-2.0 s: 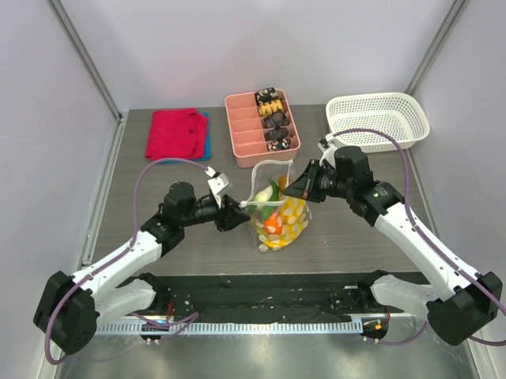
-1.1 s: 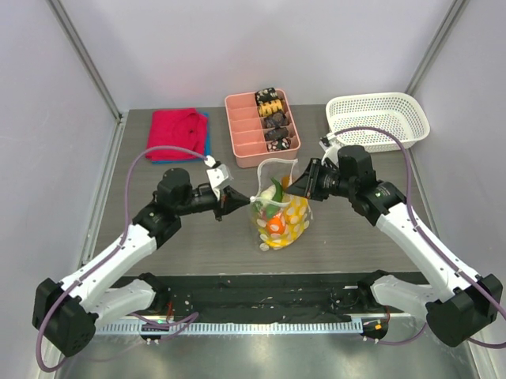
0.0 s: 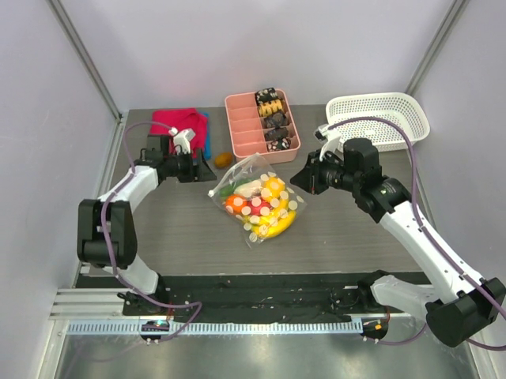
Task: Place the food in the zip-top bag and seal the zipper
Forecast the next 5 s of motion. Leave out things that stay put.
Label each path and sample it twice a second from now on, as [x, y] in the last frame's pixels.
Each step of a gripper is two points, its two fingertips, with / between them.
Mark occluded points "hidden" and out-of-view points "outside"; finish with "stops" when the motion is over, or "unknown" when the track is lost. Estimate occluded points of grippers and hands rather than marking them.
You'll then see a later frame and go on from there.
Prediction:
clear polka-dot zip-top bag: [259, 199] [259, 199] [258, 195] [258, 178] [264, 181] [268, 183] [267, 183] [267, 182] [273, 185] [285, 189] [284, 189]
brown kiwi: [224, 159] [223, 141] hidden hidden hidden hidden hidden [225, 137] stops
white radish with green leaves: [247, 189] [247, 189] [247, 182] hidden hidden [269, 173] [269, 172] [268, 172] [273, 176] [282, 178] [282, 179]
red apple: [258, 208] [258, 208] [257, 202] [255, 180] hidden hidden hidden [256, 179] [260, 183] [265, 189] [265, 189]
orange fruit: [236, 204] [236, 204] [235, 197] [239, 174] [242, 183] [244, 189] [245, 190] [248, 193] [260, 199] [284, 205] [283, 205]
yellow bananas: [274, 222] [274, 222] [271, 218] [264, 196] [270, 196] [274, 198] [274, 198] [275, 198] [273, 200] [265, 205] [264, 205]
green cucumber: [232, 187] [232, 187] [232, 179] hidden hidden [276, 179] [276, 179] [276, 181] [283, 184] [298, 184] [298, 184]
yellow bell pepper: [273, 189] [273, 189] [272, 185] [273, 170] [281, 181] [285, 189] [286, 189] [286, 190] [286, 191] hidden hidden
left gripper: [213, 179]/[217, 177] [222, 173]/[226, 172] [235, 166]/[237, 164] [266, 165]/[269, 163] [265, 187]/[267, 184] [263, 200]/[265, 198] [259, 193]/[262, 190] [235, 173]/[244, 167] [210, 155]/[223, 146] [214, 152]/[228, 140] [219, 152]/[232, 144]
right gripper: [289, 180]/[293, 184] [284, 182]/[297, 190] [287, 172]/[301, 181] [297, 153]/[313, 163] [293, 158]/[310, 166] [290, 162]/[305, 170] [289, 165]/[299, 171] [290, 163]/[295, 166] [289, 156]/[292, 159] [289, 152]/[292, 155] [289, 152]/[291, 154]

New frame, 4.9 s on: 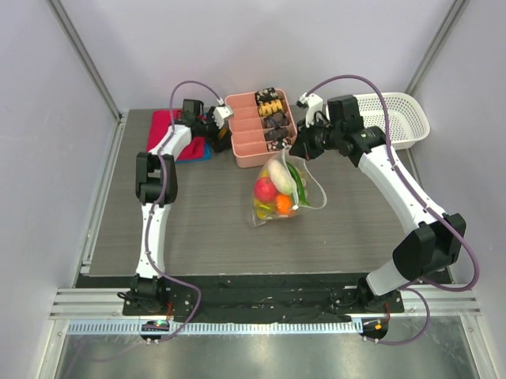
clear polka-dot zip-top bag: [285, 189] [284, 189] [279, 193] [275, 197] [273, 197] [271, 196] [272, 196] [274, 196] stops
brown kiwi: [224, 136] [225, 138] [246, 149] [268, 160] [285, 182] [285, 187] [286, 198] [289, 207] stops
white radish with green leaves: [282, 178] [282, 179] [281, 185] [279, 191] [279, 194] [276, 194] [276, 191] [278, 188] stops
orange fruit: [283, 205] [282, 205] [276, 209] [270, 213] [267, 214] [260, 211] [262, 212] stops
yellow bananas: [264, 205] [263, 205] [259, 204] [255, 203] [253, 202] [251, 200] [251, 199] [252, 200] hidden hidden hidden
green cucumber: [298, 184] [298, 186] [295, 192] [291, 199] [289, 201] [281, 207] [284, 201] [290, 193] stops
left gripper: [218, 152]/[232, 142] [221, 154]/[234, 147] [246, 166]/[253, 151] [272, 178]/[272, 155] [278, 200]/[291, 194] [278, 204]/[294, 194] [251, 209]/[270, 198] [231, 211]/[247, 201] [244, 214]/[255, 206] [257, 217]/[263, 211] [259, 211]/[262, 206]
right gripper: [289, 152]/[291, 154] [289, 153]/[291, 156] [287, 160]/[289, 162] [285, 167]/[287, 169] [286, 167]/[288, 170] [287, 166]/[290, 168] stops

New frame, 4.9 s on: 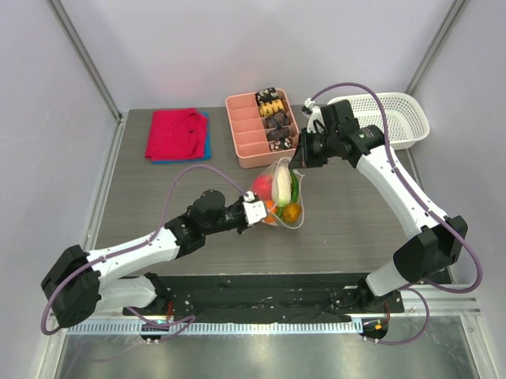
clear polka-dot zip-top bag: [277, 195] [272, 186] [268, 180] [276, 182] [278, 182] [279, 182] [281, 189] [283, 198] stops
brown kiwi: [291, 212] [279, 202] [274, 195] [291, 198] [292, 200] [293, 200] [290, 200] [278, 203] [272, 206] [270, 203] [269, 199]
white radish with green leaves: [281, 187] [278, 182] [274, 175] [281, 175] [283, 176] [284, 176] [289, 185] [290, 196] [286, 201] [283, 198] [283, 197]
red apple: [263, 187] [261, 180] [257, 174] [262, 178] [264, 178] [266, 177] [272, 184] [278, 192] stops
orange fruit: [268, 212] [256, 203] [255, 198] [270, 200] [270, 201] [270, 202] [269, 210] [261, 214] [256, 211] [255, 206] [256, 203]
yellow bananas: hidden [246, 197] [244, 187] [254, 185] [259, 183] [263, 181] [264, 195] [272, 213] [277, 218] stops
green cucumber: [293, 192] [290, 186] [286, 181] [292, 182] [294, 182] [295, 182] [292, 199] [286, 217] [281, 221] [279, 219] [278, 216]
yellow bell pepper: hidden hidden hidden hidden hidden hidden [301, 215] [296, 219] [290, 224] [288, 222] [287, 221]
left gripper: [263, 217]/[266, 212] [248, 191]/[249, 188] [237, 174]/[239, 171] [227, 213]/[245, 199] [245, 224]/[261, 210] [257, 215]/[266, 206] [260, 199]/[263, 195] [253, 192]/[255, 189] [251, 192]/[252, 189] [251, 186]/[253, 184] [252, 182]/[253, 180]
right gripper: [289, 166]/[291, 168] [297, 161]/[300, 164] [290, 152]/[292, 154] [289, 149]/[291, 152] [289, 152]/[292, 154] [290, 153]/[292, 156] [298, 158]/[301, 160] [308, 174]/[314, 176] [305, 182]/[322, 186] [299, 201]/[322, 207] [284, 210]/[308, 216]

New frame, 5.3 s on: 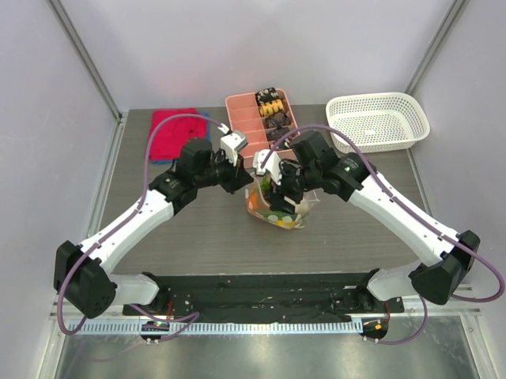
clear polka-dot zip-top bag: [280, 200] [278, 199] [277, 195] [278, 192] [278, 191] [276, 193] [275, 195] [276, 196] [275, 201] [264, 213] [251, 227]
brown kiwi: [270, 197] [266, 193] [268, 188] [272, 185] [273, 184] [274, 188] [274, 194] [274, 195] [271, 204] [251, 223] [227, 245]
white radish with green leaves: [283, 197] [282, 194] hidden hidden hidden hidden hidden [289, 189] [289, 196] [267, 223] [242, 255]
red apple: hidden hidden hidden hidden hidden hidden [269, 189] [269, 191] [273, 192] [263, 203] [250, 216]
orange fruit: [256, 203] [254, 201] [256, 203] [261, 202] [262, 202] [258, 203] [254, 204] [253, 207] [252, 204] [243, 214] [232, 225]
yellow bananas: [281, 219] [280, 218] [281, 216] [285, 214] [285, 214] [281, 215] [277, 217] [277, 218] [269, 212] [265, 210] [261, 207]
green cucumber: [278, 216] [276, 213] [280, 211] [285, 208] [286, 207] [282, 208] [277, 210] [277, 214] [275, 220] [271, 228] [267, 238]
yellow bell pepper: [288, 220] [286, 219] [288, 216] [293, 214] [293, 213] [289, 214] [284, 215] [282, 214] [281, 216] [273, 222] [264, 230]
left gripper: [252, 182]/[254, 179] [249, 182]/[251, 179] [243, 192]/[251, 185] [241, 200]/[250, 193] [254, 188]/[256, 185] [254, 186]/[255, 183] [251, 185]/[253, 183] [249, 186]/[251, 184] [248, 187]/[250, 185] [234, 188]/[231, 181] [216, 189]/[209, 177]
right gripper: [271, 207]/[293, 212] [272, 203]/[292, 208] [277, 197]/[288, 202] [282, 195]/[287, 199] [282, 194]/[288, 198] [276, 190]/[292, 200] [265, 184]/[292, 198] [253, 177]/[274, 181] [246, 179]/[266, 181] [249, 184]/[268, 186] [253, 188]/[271, 191]

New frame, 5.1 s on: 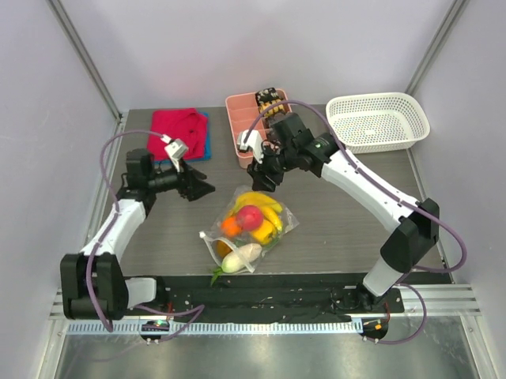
clear polka-dot zip-top bag: [249, 229] [249, 229] [248, 228] [252, 198] [251, 197] [251, 197] [270, 199] [277, 200] [274, 201] [259, 210] [251, 221]
brown kiwi: [225, 248] [225, 248] [225, 247] [233, 188] [232, 183] hidden [261, 180] hidden hidden hidden hidden
white radish with green leaves: [239, 259] [239, 259] [238, 260] [232, 204] [231, 204] [226, 199] [245, 199] [252, 197] [249, 193] [243, 198] [239, 212]
red apple: [249, 217] [249, 217] [249, 216] [267, 191] [261, 192] [262, 189] [280, 192] [288, 194] [284, 193] [269, 208] [260, 230]
orange fruit: [231, 227] hidden hidden [247, 186] [242, 185] hidden [272, 186] hidden hidden hidden hidden
yellow bananas: [261, 207] [261, 207] [261, 206] [277, 204] [271, 207] [270, 206] [289, 209] [296, 210] [292, 212] [268, 229] [254, 248]
green cucumber: [266, 239] hidden [264, 242] [257, 219] [251, 219] [248, 217] [265, 218] [271, 219] [267, 215] [244, 218] hidden
yellow bell pepper: [263, 231] hidden hidden [265, 209] [256, 209] [254, 206] [272, 208] [279, 209] [275, 210] [253, 222] hidden
left gripper: [214, 189]/[206, 176] [191, 212]/[178, 192] [177, 225]/[159, 201] [181, 218]/[192, 208] [224, 206]/[240, 196] [238, 191]/[252, 186] [238, 195]/[255, 191] [254, 197]/[269, 195] [266, 195]/[275, 193] [248, 199]/[252, 197] [238, 215]/[242, 212]
right gripper: [253, 188]/[271, 191] [223, 228]/[244, 231] [211, 241]/[220, 244] [252, 178]/[257, 181] [245, 169]/[249, 172] [248, 167]/[251, 170] [265, 169]/[268, 171] [274, 169]/[276, 172] [280, 163]/[287, 169] [294, 163]/[310, 172] [285, 179]/[292, 194]

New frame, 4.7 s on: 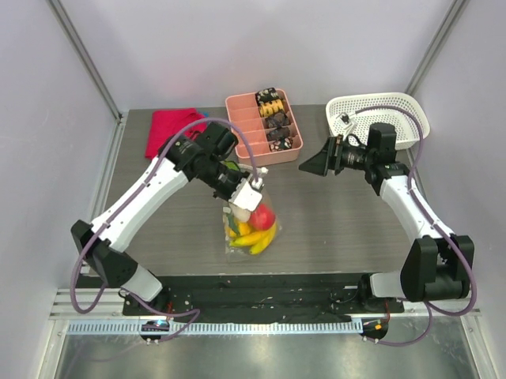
clear polka-dot zip-top bag: [251, 215] [251, 224] [250, 225] [256, 219] [256, 219] [255, 221] [255, 223] [254, 226] stops
brown kiwi: hidden [253, 203] [254, 204] [258, 201] [260, 206] [260, 211] [259, 213] [257, 216] stops
white radish with green leaves: [239, 202] [239, 216] [240, 217] [238, 213] [237, 215] [236, 217] [236, 219] [235, 223] [234, 227] stops
red apple: [262, 217] [259, 236] [258, 239] [255, 232] [253, 233] [254, 236] [254, 238] [255, 240] stops
orange fruit: hidden [259, 222] [260, 221] [267, 214] [271, 215] [272, 218] [272, 218] [269, 218] stops
yellow bananas: [255, 238] [253, 253] [253, 253] [265, 242] [267, 243] [268, 245] [271, 245] [274, 243] [277, 240] stops
left gripper: [239, 205]/[242, 202] [237, 219]/[243, 216] [238, 222]/[243, 219] [219, 215]/[235, 208] [236, 202]/[255, 194] [258, 203]/[271, 198] [261, 204]/[268, 202] [259, 205]/[265, 202] [257, 205]/[262, 203] [258, 203]/[265, 200] [259, 202]/[267, 199]
right gripper: [299, 167]/[318, 174] [279, 185]/[281, 202] [268, 193]/[268, 200] [272, 195]/[272, 197] [276, 199]/[276, 202] [276, 200]/[276, 204] [275, 201]/[276, 204] [273, 201]/[275, 205] [272, 202]/[274, 205] [277, 202]/[277, 215] [276, 195]/[275, 217]

